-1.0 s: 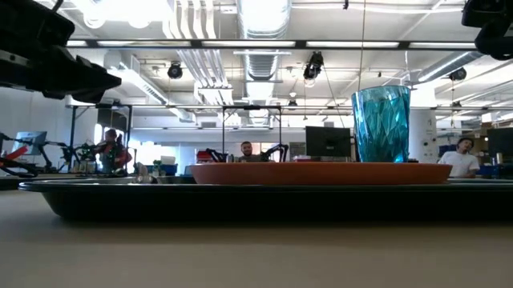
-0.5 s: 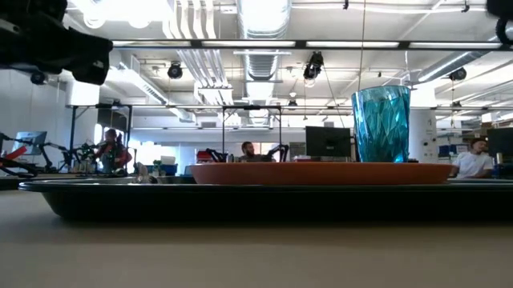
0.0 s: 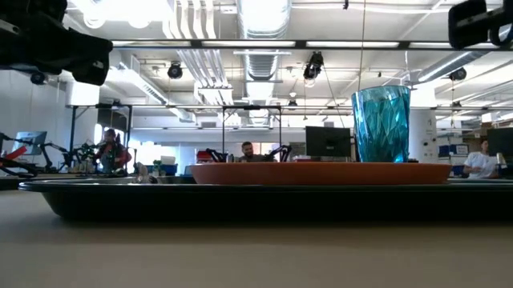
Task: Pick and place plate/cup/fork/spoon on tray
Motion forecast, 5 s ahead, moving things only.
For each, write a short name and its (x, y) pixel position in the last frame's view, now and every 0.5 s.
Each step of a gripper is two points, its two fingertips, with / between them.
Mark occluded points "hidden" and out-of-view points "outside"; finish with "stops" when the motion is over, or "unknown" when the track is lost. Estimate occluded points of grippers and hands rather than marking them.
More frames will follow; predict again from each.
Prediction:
robot's left gripper: (111, 51)/(111, 51) (111, 51)/(111, 51) (105, 52)/(105, 52) (101, 61)/(101, 61) (102, 61)/(102, 61) (105, 61)/(105, 61) (108, 63)/(108, 63) stops
robot's right gripper: outside outside outside outside (502, 41)/(502, 41) (485, 59)/(485, 59) (488, 56)/(488, 56) (479, 1)/(479, 1) (490, 14)/(490, 14) (434, 66)/(434, 66) (451, 82)/(451, 82)

